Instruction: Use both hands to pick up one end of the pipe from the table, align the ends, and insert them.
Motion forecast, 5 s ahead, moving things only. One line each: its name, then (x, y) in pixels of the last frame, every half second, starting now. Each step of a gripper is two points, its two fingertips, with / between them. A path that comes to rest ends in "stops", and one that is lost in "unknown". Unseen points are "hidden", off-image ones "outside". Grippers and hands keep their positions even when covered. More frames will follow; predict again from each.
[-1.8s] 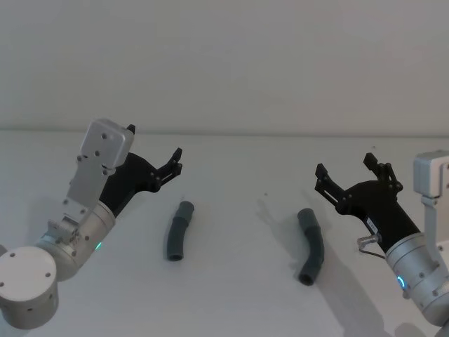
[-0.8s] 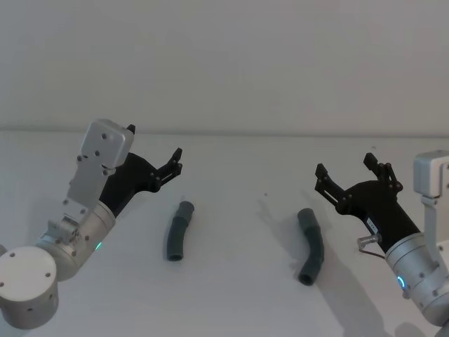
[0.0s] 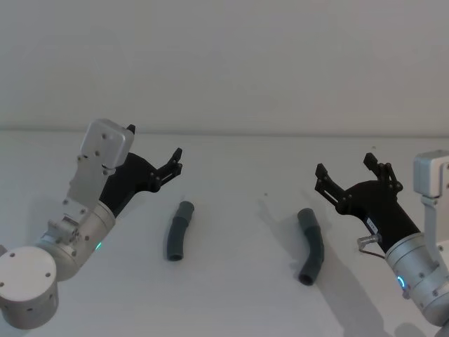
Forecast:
robot's left gripper: (135, 128)/(179, 152) (135, 128)/(179, 152) (143, 135)/(186, 160) (155, 160)/(194, 186) (159, 182)/(198, 208) (163, 196)/(201, 222) (172, 205)/(209, 227) (175, 210)/(213, 231) (172, 215)/(210, 235) (178, 219)/(201, 232) (182, 223)/(196, 230)

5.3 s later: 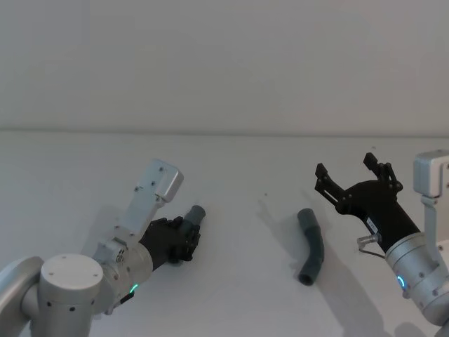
robot's right gripper: (320, 165)/(368, 153) (309, 161)/(356, 149) (305, 178)/(352, 166) (303, 208)/(348, 193) (301, 228)/(344, 212) (296, 243)/(338, 224) (289, 249)/(329, 228) (286, 250)/(327, 230) (285, 249)/(326, 231) (285, 249)/(325, 233) (293, 245)/(315, 237)

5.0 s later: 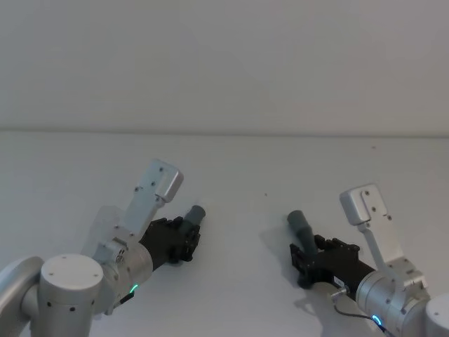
gray hose with white connector: (188, 230) (188, 230) (188, 230) (192, 222) (197, 209) (200, 209) (198, 213) (200, 218) (209, 224) (212, 232) (211, 237)
gray corrugated hose: (305, 248) (305, 250) (305, 250) (303, 236) (304, 223) (307, 228) (311, 240) (314, 248) (314, 254) stops
robot's left gripper: (182, 223)/(195, 230) (182, 223)/(195, 230) (182, 223)/(195, 230) (186, 217)/(199, 224) (193, 200)/(205, 210) (199, 203)/(210, 214) (195, 207)/(204, 219) (197, 212)/(203, 224) (207, 218)/(212, 231) (210, 228)/(213, 242) (208, 233)/(211, 247)
robot's right gripper: (293, 245)/(315, 237) (302, 243)/(309, 240) (302, 243)/(309, 240) (299, 232)/(305, 229) (299, 214)/(305, 210) (301, 224)/(306, 218) (307, 236)/(311, 229) (313, 248)/(316, 239) (309, 252)/(312, 243) stops

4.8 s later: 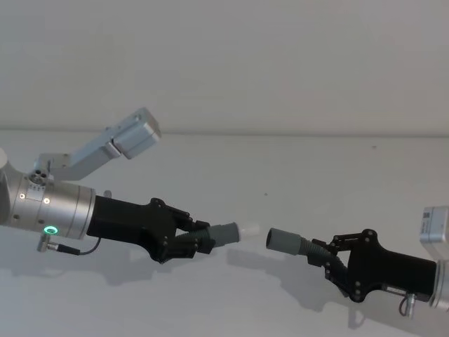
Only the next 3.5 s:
gray corrugated hose: (314, 255) (314, 254) (313, 253) (311, 252) (308, 250) (301, 250) (297, 250) (296, 250)
robot's left gripper: (208, 232)/(211, 246) (210, 234)/(213, 248) (214, 234)/(217, 247) (216, 237)/(219, 250) (219, 237)/(222, 249) (216, 237)/(219, 250) stops
robot's right gripper: (309, 253)/(311, 245) (310, 252)/(312, 244) (308, 253)/(310, 244) (307, 250)/(309, 242) (304, 249)/(306, 240) (295, 250)/(297, 241) (291, 251)/(294, 242) (291, 251)/(293, 242)

